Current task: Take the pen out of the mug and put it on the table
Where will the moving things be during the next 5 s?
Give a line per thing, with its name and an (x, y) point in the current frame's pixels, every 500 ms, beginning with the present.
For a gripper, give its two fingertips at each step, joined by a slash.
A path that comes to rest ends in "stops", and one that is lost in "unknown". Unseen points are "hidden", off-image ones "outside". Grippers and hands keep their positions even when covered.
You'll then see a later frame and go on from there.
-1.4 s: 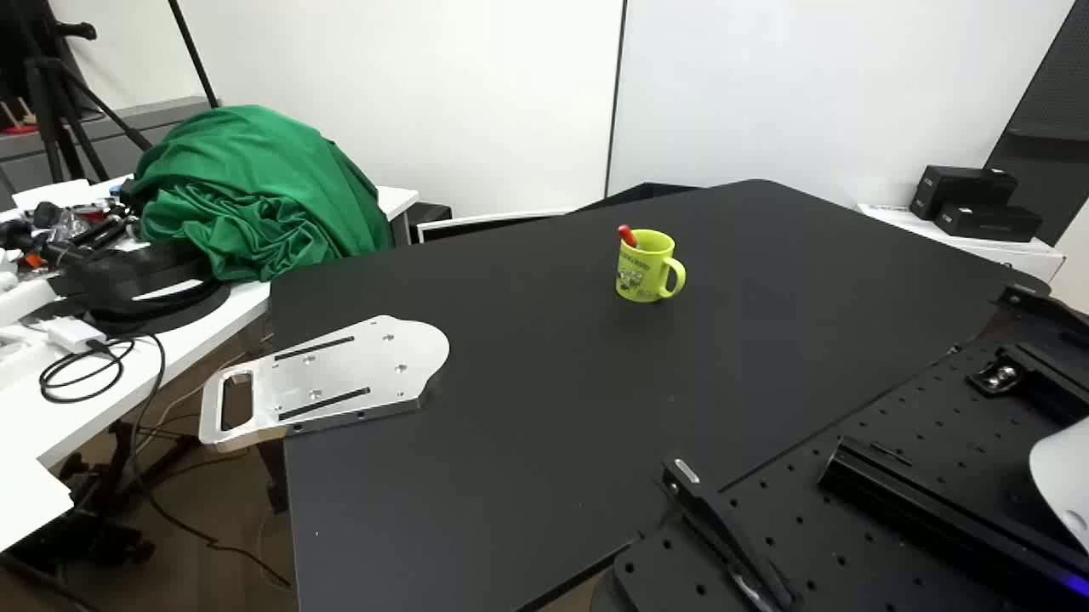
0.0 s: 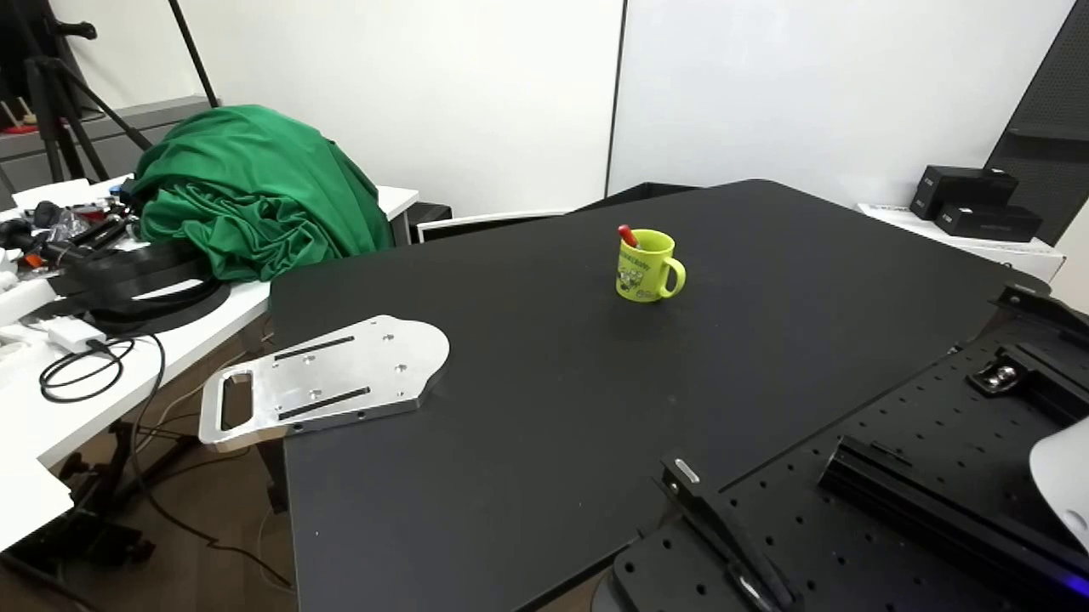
gripper: outside outside (711, 34)/(701, 34) (659, 52)/(656, 54) (659, 55)/(656, 58) (650, 146)/(649, 150) (636, 187)/(635, 193) (620, 196)/(620, 205) (615, 204)/(617, 215) (620, 213)/(622, 227) (626, 220)/(628, 235)

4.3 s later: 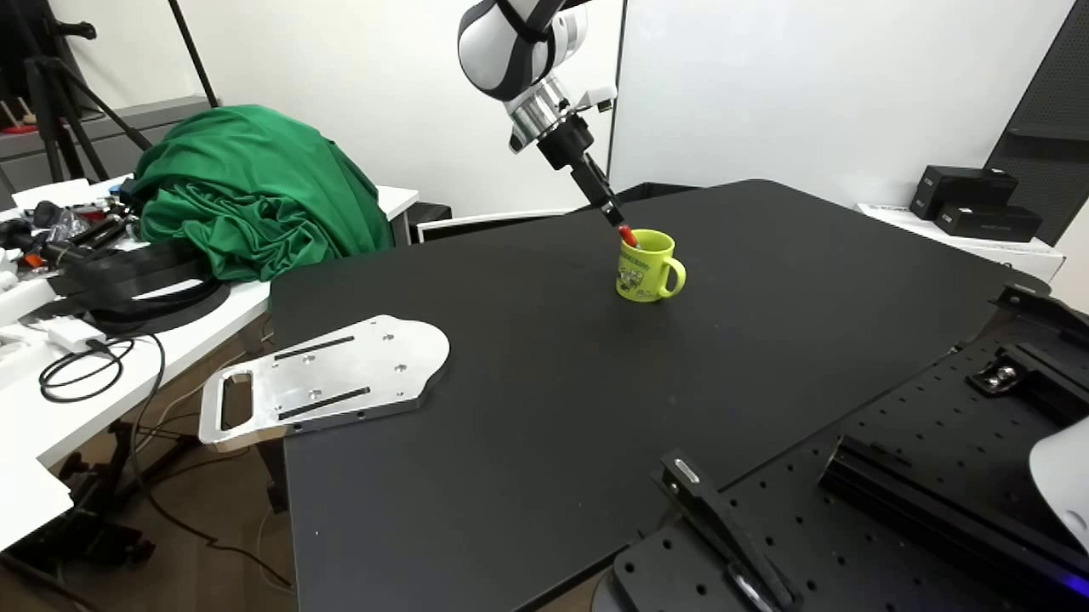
red and white marker pen: (642, 258) (642, 258) (642, 258) (642, 259) (644, 262) (647, 253) (661, 212) (686, 150) (735, 166) (774, 221) (788, 264)
gripper: (616, 209)/(618, 222) (624, 217)/(626, 232) (627, 223)/(629, 237) (629, 227)/(632, 240) (633, 234)/(634, 239) (635, 229)/(635, 232) (645, 177)/(643, 179) (678, 116)/(675, 116) (734, 133)/(729, 132) (775, 189)/(770, 187) (795, 249)/(789, 246)

